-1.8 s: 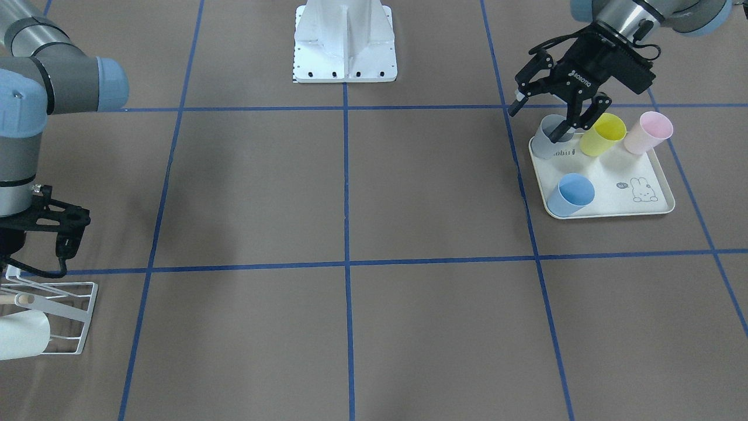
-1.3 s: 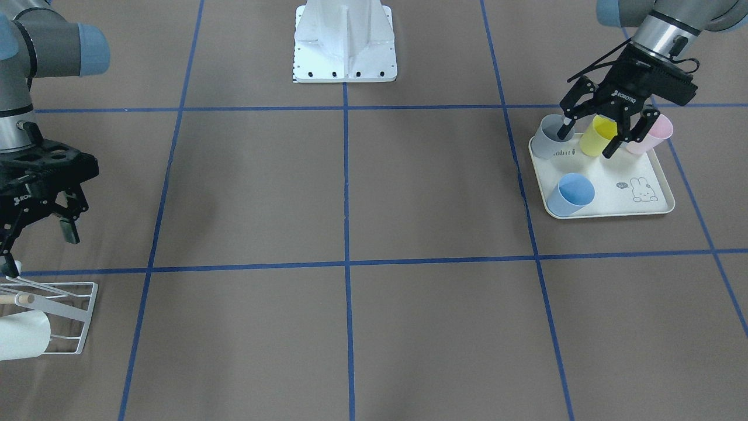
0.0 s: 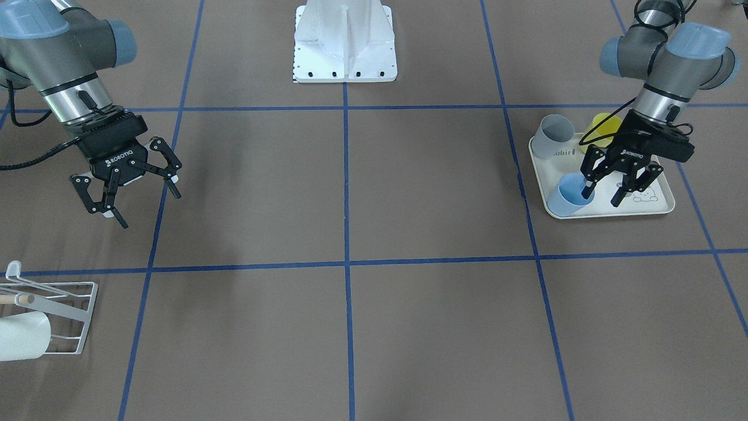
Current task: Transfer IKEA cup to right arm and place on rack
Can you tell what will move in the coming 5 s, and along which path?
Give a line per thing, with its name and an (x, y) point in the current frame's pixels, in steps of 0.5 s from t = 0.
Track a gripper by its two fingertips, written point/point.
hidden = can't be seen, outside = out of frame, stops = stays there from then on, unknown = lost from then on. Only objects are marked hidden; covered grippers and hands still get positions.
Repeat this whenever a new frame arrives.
light blue cup: (570, 195) (569, 195) (566, 193) (529, 163) (492, 133) (454, 103) (416, 93) (378, 85) (344, 78) (346, 83) (349, 89)
robot's left gripper: (615, 205)/(585, 196) (598, 202)/(580, 197) (588, 199)/(588, 199) (591, 195)/(590, 195) (579, 175)/(578, 175) (487, 121)/(487, 121) (404, 82)/(403, 81) (379, 92)/(379, 92) (367, 93)/(367, 92) (370, 99)/(369, 98) (371, 103)/(371, 103)
robot's right gripper: (177, 199)/(129, 226) (178, 199)/(130, 226) (178, 199)/(130, 226) (189, 197)/(142, 225) (235, 174)/(195, 206) (280, 132)/(252, 166) (329, 101)/(304, 134) (345, 86)/(321, 119) (352, 78)/(329, 112) stops

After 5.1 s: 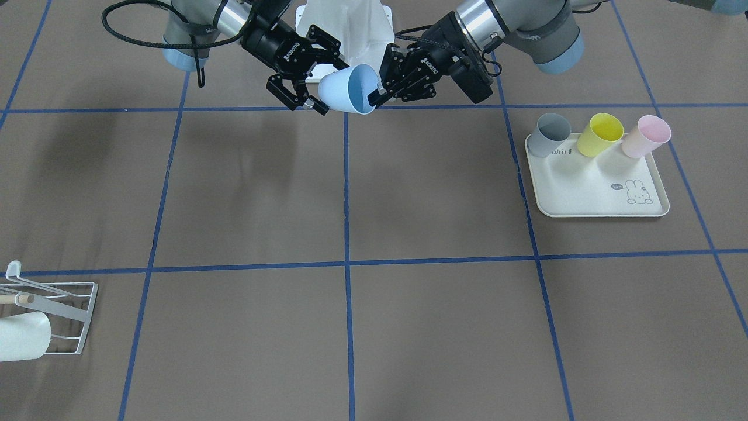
light blue cup: (349, 90) (349, 89) (342, 95) (319, 119) (237, 155) (116, 198) (52, 222) (21, 235) (3, 246) (5, 254) (8, 261)
robot's left gripper: (372, 104)/(371, 103) (372, 103)/(371, 103) (380, 107)/(365, 94) (439, 136)/(407, 109) (506, 163)/(470, 139) (516, 159)/(479, 135) stops
robot's right gripper: (352, 75)/(329, 110) (352, 82)/(335, 107) (350, 85)/(332, 109) (333, 104)/(313, 127) (257, 143)/(230, 166) (125, 187)/(89, 210) (1, 204)/outside outside outside outside outside

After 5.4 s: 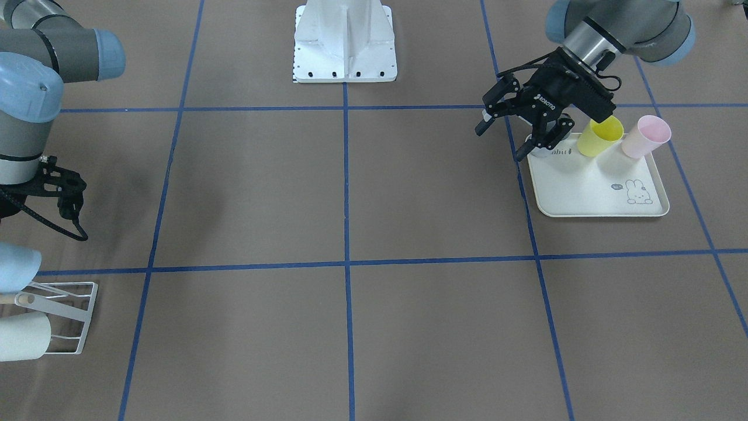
light blue cup: (9, 267) (21, 271) (32, 276) stops
robot's left gripper: (515, 158)/(479, 134) (515, 157)/(479, 134) (516, 157)/(480, 133) (550, 157)/(512, 134) (625, 160)/(581, 140) (693, 151)/(647, 134) (718, 149)/(674, 134) (715, 149)/(673, 134) (703, 147)/(664, 131) (686, 147)/(659, 135) (671, 145)/(661, 140)
robot's right gripper: outside outside outside (1, 242)/outside (68, 215)/(31, 249) (167, 180)/(120, 208) (218, 160)/(175, 189) stops

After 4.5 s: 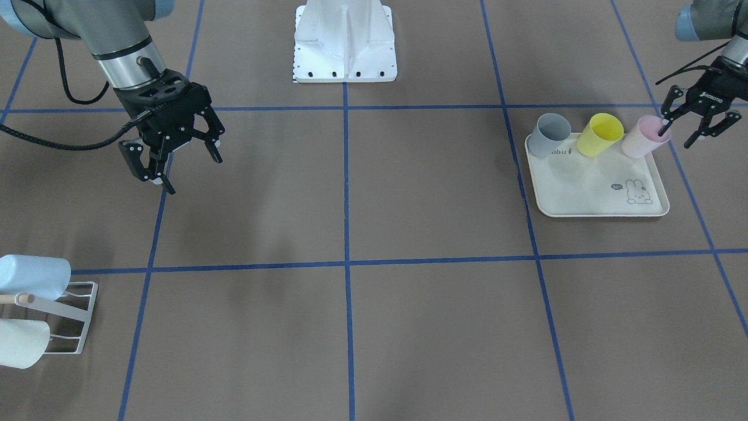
pink cup: (646, 136) (646, 136) (648, 133) (650, 128) (653, 124) (587, 103) (499, 76) (411, 50) (388, 51) (370, 55) (361, 60)
robot's left gripper: (686, 147)/(659, 135) (671, 145)/(661, 140) (665, 142)/(659, 139) (661, 135)/(660, 135) (678, 131)/(678, 130) (664, 104)/(663, 104) (556, 69)/(555, 68) (436, 60)/(436, 59) (405, 63)/(405, 63) (396, 67)/(395, 66) (386, 71)/(386, 70)
robot's right gripper: (217, 163)/(175, 191) (217, 163)/(174, 192) (217, 164)/(174, 192) (221, 164)/(179, 192) (243, 153)/(204, 183) (286, 133)/(253, 164) (338, 103)/(310, 134) (360, 80)/(334, 113) (364, 69)/(340, 102) (366, 62)/(343, 96) (366, 62)/(343, 95)

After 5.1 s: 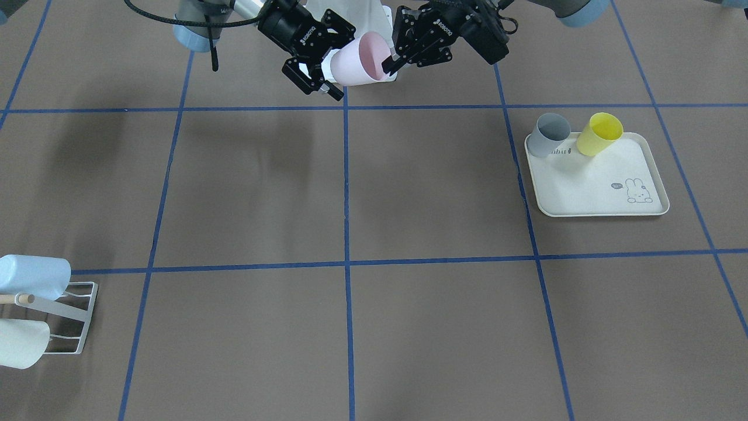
pink cup: (360, 61) (361, 65) (358, 68) (354, 72) (347, 77) (262, 134) (178, 191) (136, 220) hidden hidden hidden
robot's left gripper: (386, 71)/(385, 71) (386, 76)/(386, 76) (386, 76)/(385, 75) (388, 74)/(380, 69) (430, 93)/(395, 66) (469, 113)/(432, 89) stops
robot's right gripper: (367, 61)/(344, 95) (367, 61)/(346, 93) (368, 62)/(349, 90) (366, 66)/(349, 91) (354, 79)/(336, 103) (300, 133)/(276, 153) (209, 189)/(180, 209) (58, 223)/(22, 244) outside outside outside

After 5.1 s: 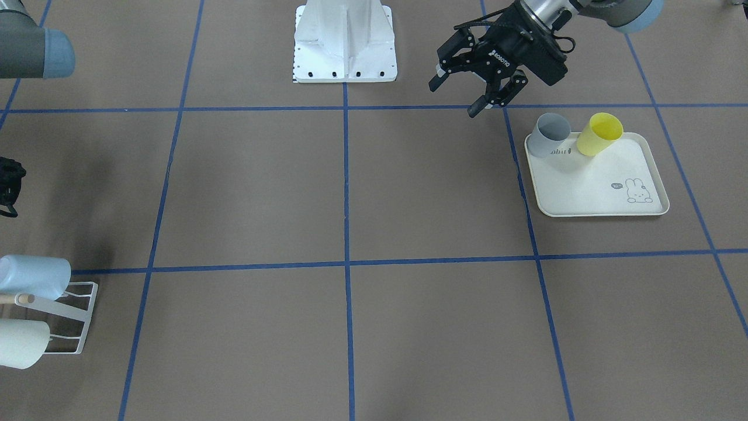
robot's left gripper: (468, 114)/(432, 89) (468, 114)/(432, 89) (468, 114)/(432, 89) (468, 114)/(432, 90) (468, 115)/(432, 90) (468, 115)/(432, 91) (467, 114)/(432, 90) (467, 113)/(431, 89) (486, 110)/(451, 86) (566, 121)/(525, 99) (635, 143)/(591, 128)
robot's right gripper: outside outside outside outside outside outside outside outside outside (22, 235)/outside (106, 213)/(59, 239)

